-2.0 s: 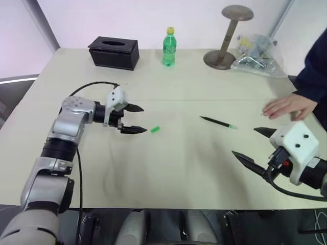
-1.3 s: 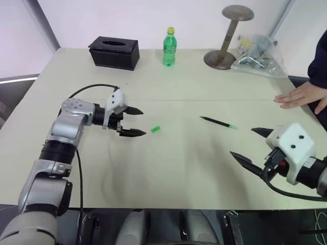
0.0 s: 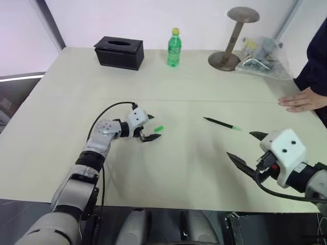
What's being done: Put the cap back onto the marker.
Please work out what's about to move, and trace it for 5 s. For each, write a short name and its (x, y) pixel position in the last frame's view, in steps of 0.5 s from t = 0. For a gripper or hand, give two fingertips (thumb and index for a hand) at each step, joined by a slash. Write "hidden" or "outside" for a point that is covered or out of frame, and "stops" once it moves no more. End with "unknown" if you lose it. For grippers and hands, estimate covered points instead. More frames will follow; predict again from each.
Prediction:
green marker cap: (159, 129) (158, 124) (157, 119) (157, 111) (159, 110) (155, 111) (153, 110) (152, 109) (155, 111) (170, 111) (175, 112)
black marker: (222, 124) (222, 124) (223, 124) (221, 124) (219, 123) (218, 122) (218, 123) (219, 123) (220, 124) (214, 116) (209, 118)
left gripper: (155, 117)/(162, 135) (157, 116)/(161, 129) (158, 115)/(161, 122) (161, 109)/(162, 113) (163, 109)/(164, 113) (160, 109)/(160, 113) (158, 108)/(158, 113) (157, 107)/(157, 112) (159, 109)/(160, 113) (175, 109)/(175, 113) (179, 110)/(179, 115)
right gripper: (249, 133)/(226, 152) (249, 125)/(227, 144) (250, 118)/(228, 137) (245, 110)/(225, 129) (235, 116)/(222, 131) (229, 116)/(220, 130) (226, 118)/(218, 131) (222, 123)/(219, 127) (223, 124)/(221, 128) (217, 115)/(216, 119) (212, 116)/(211, 121)
human hand: outside outside outside (318, 100)/(293, 102) (316, 97)/(289, 99) (318, 96)/(291, 100) (320, 93)/(296, 101) (318, 104)/(304, 107) (313, 106)/(305, 106) (312, 104)/(304, 105) (315, 107)/(306, 106)

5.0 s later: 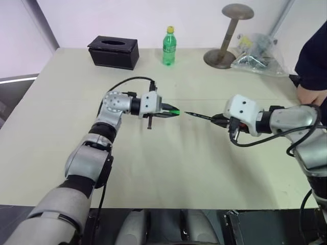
green marker cap: (175, 112) (174, 113) (174, 114) (175, 115) stops
black marker: (209, 118) (205, 120) (203, 119) (201, 120) (198, 121) (197, 121) stops
left gripper: (179, 110)/(179, 115) (179, 112)/(179, 116) (179, 112)/(179, 117) (180, 113)/(179, 118) (180, 115)/(179, 120) (179, 114)/(179, 120) (179, 115)/(178, 120) (178, 117)/(177, 121) (178, 116)/(178, 121) (178, 112)/(177, 117) (178, 115)/(177, 120)
right gripper: (212, 116)/(211, 121) (208, 119)/(207, 123) (206, 118)/(205, 122) (204, 119)/(203, 123) (202, 120)/(201, 124) (201, 119)/(200, 124) (201, 119)/(200, 123) (200, 121)/(199, 125) (200, 120)/(199, 124) (199, 116)/(198, 121) (199, 119)/(198, 123)
human hand: (315, 107)/(306, 106) (323, 104)/(303, 103) (316, 100)/(306, 101) outside outside outside outside outside outside outside outside

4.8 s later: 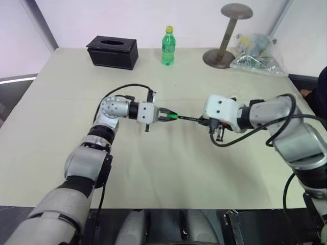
green marker cap: (172, 116) (173, 117) (169, 118) (169, 120) (169, 122) (169, 122) (168, 122) (168, 122) (167, 123) (172, 126) (183, 124)
black marker: (195, 119) (195, 121) (192, 120) (191, 123) (190, 125) (190, 126) (189, 125) (189, 125) (187, 127) (192, 131) (201, 132)
left gripper: (178, 114)/(177, 119) (178, 116)/(177, 120) (174, 116)/(174, 120) (174, 118)/(173, 122) (174, 120)/(173, 124) (174, 121)/(173, 125) (173, 120)/(173, 125) (173, 120)/(173, 125) (182, 118)/(177, 134) (180, 107)/(176, 131) (168, 96)/(170, 119)
right gripper: (199, 118)/(198, 122) (199, 120)/(198, 125) (196, 119)/(195, 124) (195, 121)/(194, 126) (194, 124)/(193, 128) (194, 124)/(193, 128) (193, 124)/(192, 128) (193, 124)/(192, 128) (191, 125)/(190, 129) (196, 129)/(195, 133) (206, 132)/(204, 136)

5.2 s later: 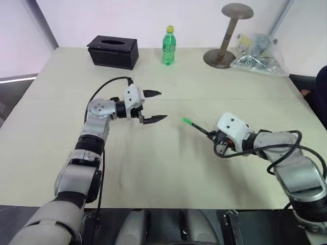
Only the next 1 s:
green marker cap: (188, 121) (208, 119) (225, 122)
black marker: (204, 132) (220, 131) (234, 134)
left gripper: (162, 93)/(168, 115) (155, 101)/(165, 121) (150, 110)/(163, 128)
right gripper: (209, 132)/(207, 136) (225, 133)/(222, 136) (239, 136)/(235, 138)

